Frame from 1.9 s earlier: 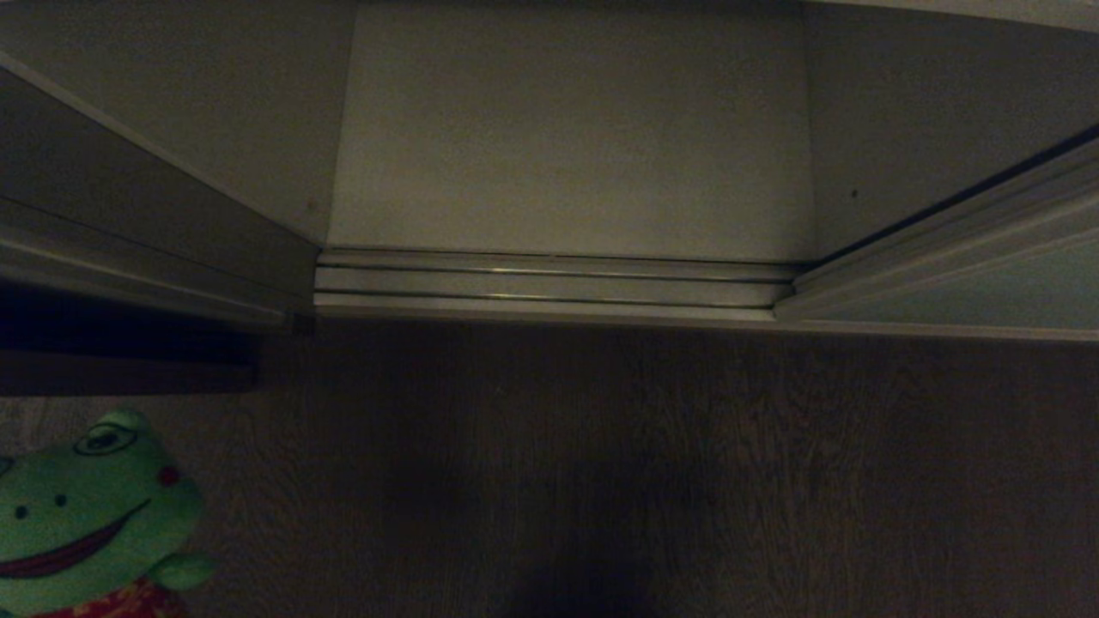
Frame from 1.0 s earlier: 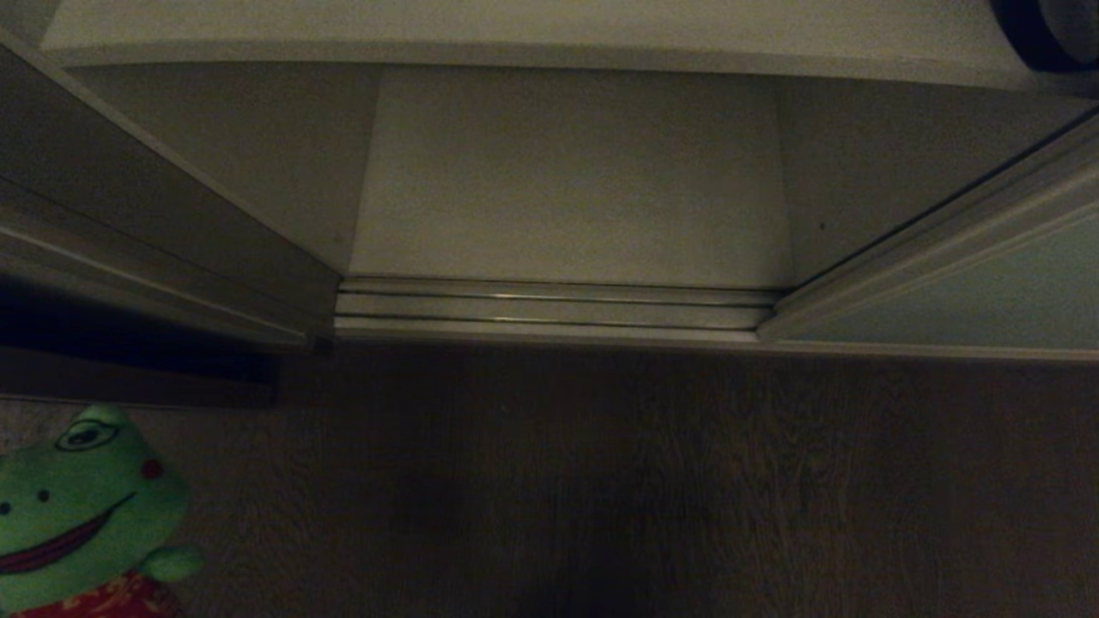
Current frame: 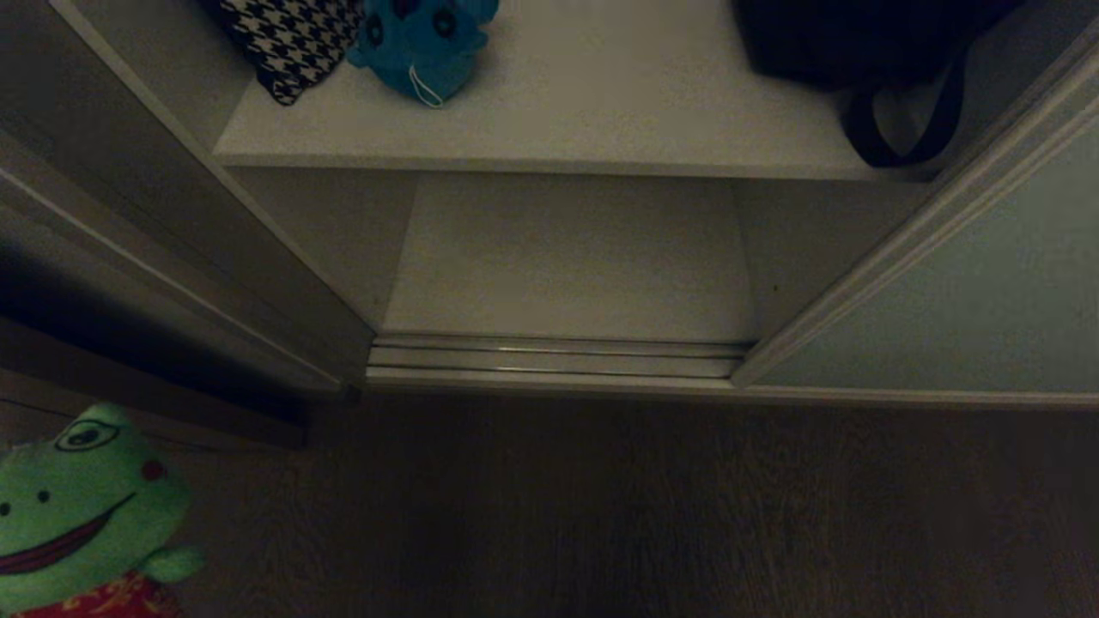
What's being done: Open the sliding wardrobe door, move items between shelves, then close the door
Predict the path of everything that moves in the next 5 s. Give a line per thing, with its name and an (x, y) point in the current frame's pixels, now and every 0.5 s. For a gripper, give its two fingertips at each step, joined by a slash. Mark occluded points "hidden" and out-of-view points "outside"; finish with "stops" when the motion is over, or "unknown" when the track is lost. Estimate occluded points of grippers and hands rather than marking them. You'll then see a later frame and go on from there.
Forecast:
green frog plush toy: (89, 524) (91, 524) (91, 524) (91, 524) (90, 524) (91, 524) (94, 522) (118, 327) (142, 133) (349, 62) (522, 128)
blue plush toy: (421, 41) (447, 96) (462, 139) (465, 155) (462, 175) (456, 201) (452, 221) stops
pale green sliding wardrobe door: (979, 275) (974, 277) (969, 279) (968, 287) (974, 323) (980, 380) (984, 429) stops
robot's left gripper: outside outside outside outside outside outside outside outside outside (348, 96)/(349, 96) (513, 176)/(515, 176)

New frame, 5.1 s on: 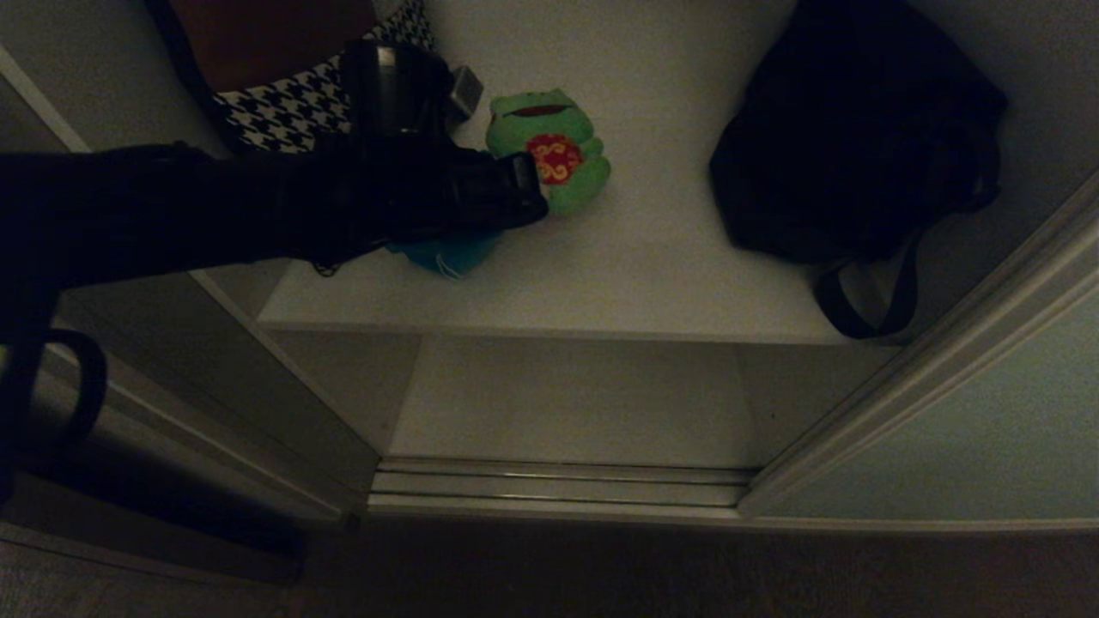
green frog plush toy: (548, 153) (582, 191) (590, 196) (596, 199) (596, 199) (596, 199) (596, 199) (596, 199) (596, 199) (595, 192) (594, 178)
blue plush toy: (452, 221) (455, 218) (460, 218) (460, 218) (460, 218) (460, 218) (460, 218) (460, 218) (460, 218) (462, 211) (467, 195)
pale green sliding wardrobe door: (984, 429) (984, 429) (984, 429) (984, 429) (984, 429) (984, 429) (984, 429) (984, 429) (984, 429) (983, 410) (980, 370)
robot's left gripper: (536, 193)/(537, 193) (571, 231)/(572, 230) (581, 239)/(582, 239) (576, 236)/(597, 233) (550, 206)/(594, 202) (466, 125)/(467, 124) (99, 288)/(101, 289) outside outside stops

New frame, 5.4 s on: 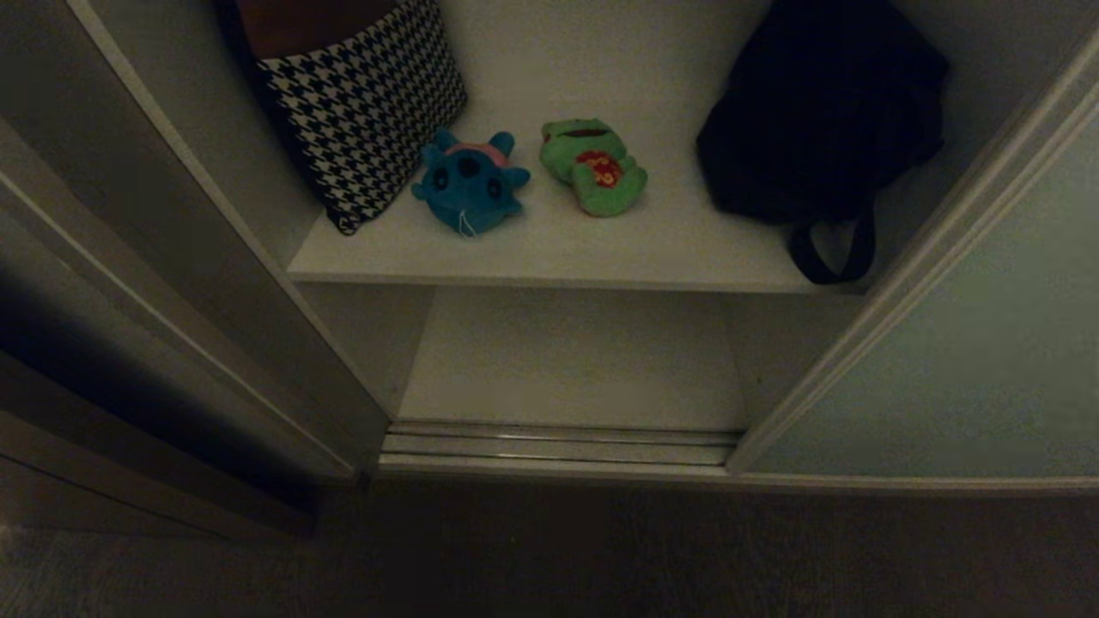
robot's right gripper: outside outside outside outside outside outside outside outside outside (1096, 188)/(1096, 190) (1029, 198)/(1030, 199)

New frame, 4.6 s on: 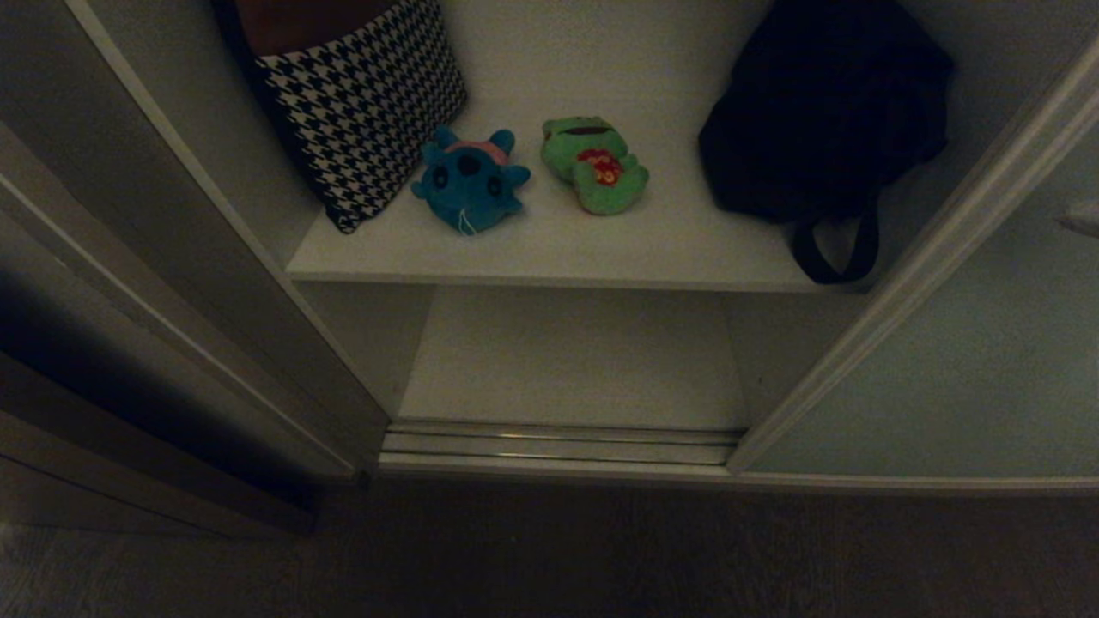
pale green sliding wardrobe door: (977, 338) (977, 338) (976, 336) (969, 319) (924, 283) (879, 248) (818, 232) (765, 223) (726, 219) (700, 216) (685, 214)
robot's right gripper: (1077, 190)/(1078, 192) (1028, 201)/(1029, 202) (1007, 205)/(1007, 206) (960, 201)/(961, 202) (861, 199)/(862, 199) (863, 193)/(863, 194) (1087, 213)/(1089, 213) outside outside outside outside

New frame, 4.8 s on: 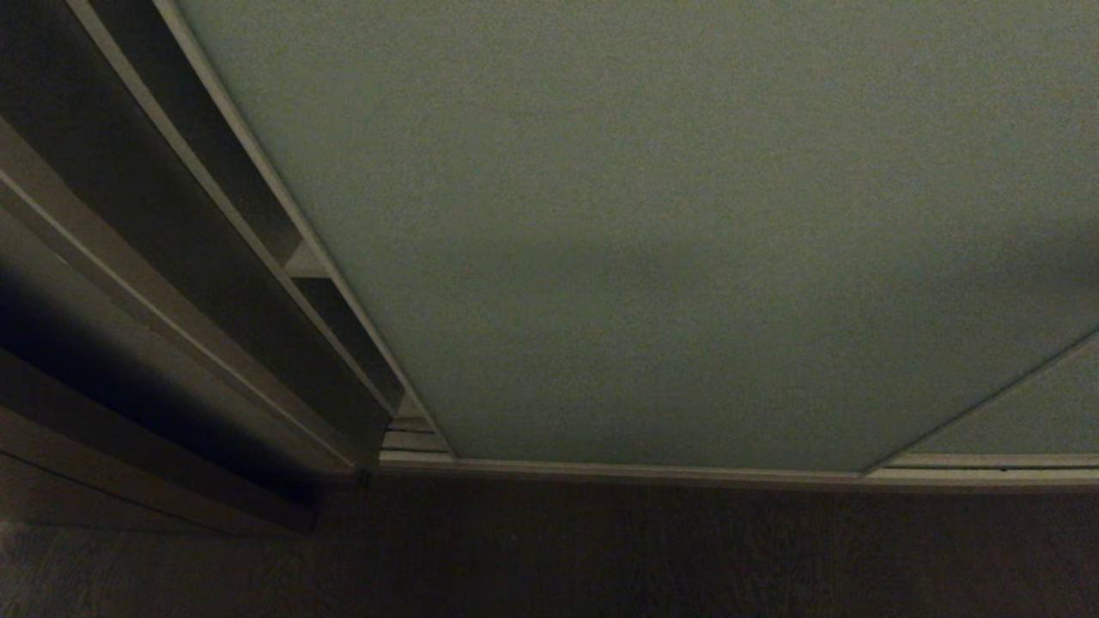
pale green sliding wardrobe door: (689, 215) (681, 213) (678, 213) (663, 211) (640, 207) (607, 205) (596, 204) stops

